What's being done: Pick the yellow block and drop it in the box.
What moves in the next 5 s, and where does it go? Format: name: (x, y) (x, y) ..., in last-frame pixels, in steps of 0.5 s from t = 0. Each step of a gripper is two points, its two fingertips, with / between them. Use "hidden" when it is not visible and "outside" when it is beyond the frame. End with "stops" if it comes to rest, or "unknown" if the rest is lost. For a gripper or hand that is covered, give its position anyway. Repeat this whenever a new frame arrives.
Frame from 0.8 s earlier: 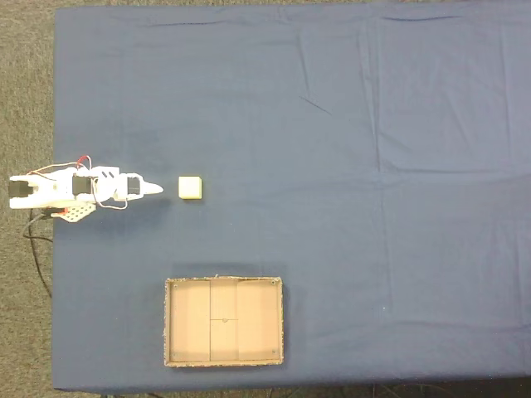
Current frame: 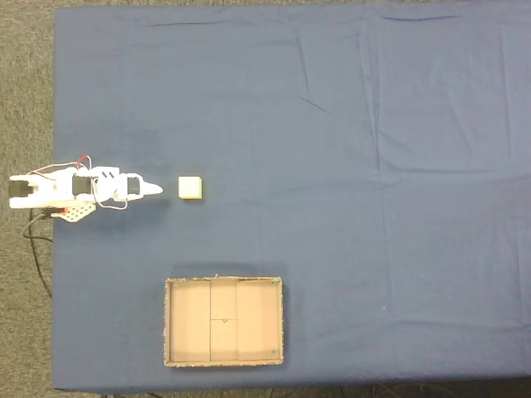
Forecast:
yellow block: (190, 187) (190, 187) (179, 210) (168, 234) (168, 265) (209, 320) (243, 330) stops
gripper: (165, 189)/(165, 189) (171, 194)/(146, 197) (182, 190)/(157, 194) (188, 187)/(174, 190) (173, 276)/(166, 276) (209, 320)/(196, 316) (207, 313)/(187, 307) (175, 184)/(175, 184) (165, 182)/(165, 182) (165, 188)/(165, 188) (165, 188)/(165, 188)

